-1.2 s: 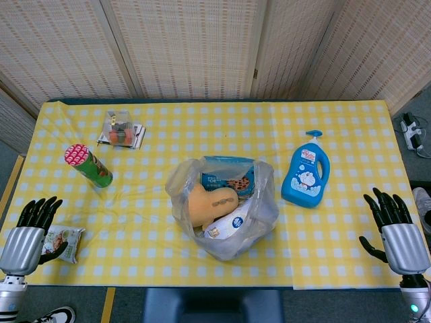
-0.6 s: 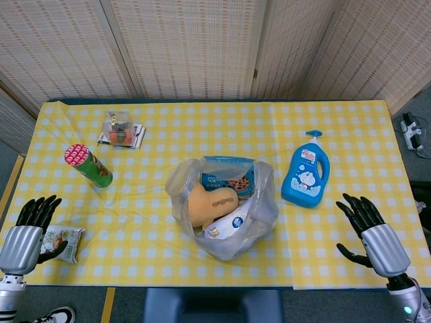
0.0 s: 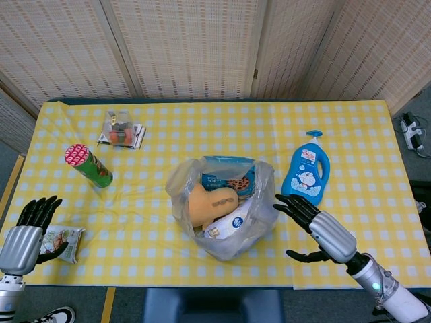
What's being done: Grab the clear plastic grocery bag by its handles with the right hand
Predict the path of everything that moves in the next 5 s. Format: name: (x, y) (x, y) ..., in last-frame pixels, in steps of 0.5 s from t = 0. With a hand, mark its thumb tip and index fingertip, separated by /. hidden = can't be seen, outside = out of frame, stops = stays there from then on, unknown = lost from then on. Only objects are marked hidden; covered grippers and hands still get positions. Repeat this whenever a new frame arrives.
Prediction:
white packet with blue logo: (230, 223) (230, 224) (230, 228) (230, 229) (229, 229) (229, 230) (229, 230) (231, 231) stops
left robot hand: (68, 242)/(63, 199) (65, 240)/(58, 198) (61, 240)/(52, 196) (61, 240)/(53, 197) (62, 240)/(55, 197) (63, 240)/(55, 197) (63, 240)/(55, 196) (60, 239)/(52, 196) (59, 239)/(50, 196) stops
right robot hand: (286, 252)/(273, 205) (263, 246)/(244, 199) (246, 246)/(226, 198) (245, 248)/(225, 200) (239, 249)/(219, 202) (228, 247)/(207, 199) (218, 245)/(196, 194) (205, 245)/(182, 190) (194, 236)/(174, 179) (185, 224)/(167, 166) (174, 216)/(159, 156)

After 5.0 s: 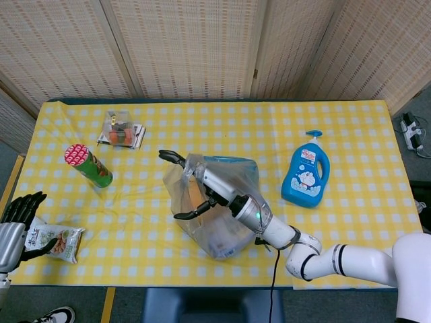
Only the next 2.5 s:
clear plastic grocery bag: (218, 205) (215, 205) (213, 203) (213, 200) (214, 198) (197, 188)
orange plush toy: (207, 205) (204, 205) (201, 205) (202, 203) (203, 200) (187, 190)
blue cookie box: (230, 177) (228, 178) (228, 180) (228, 179) (228, 178) (215, 168)
white packet with blue logo: (232, 233) (228, 233) (226, 233) (225, 232) (224, 230) (204, 227)
right robot hand: (174, 216)/(159, 156) (164, 214)/(150, 159) (168, 196)/(150, 167) (183, 181)/(171, 175) (200, 168)/(197, 182) (191, 166)/(189, 182)

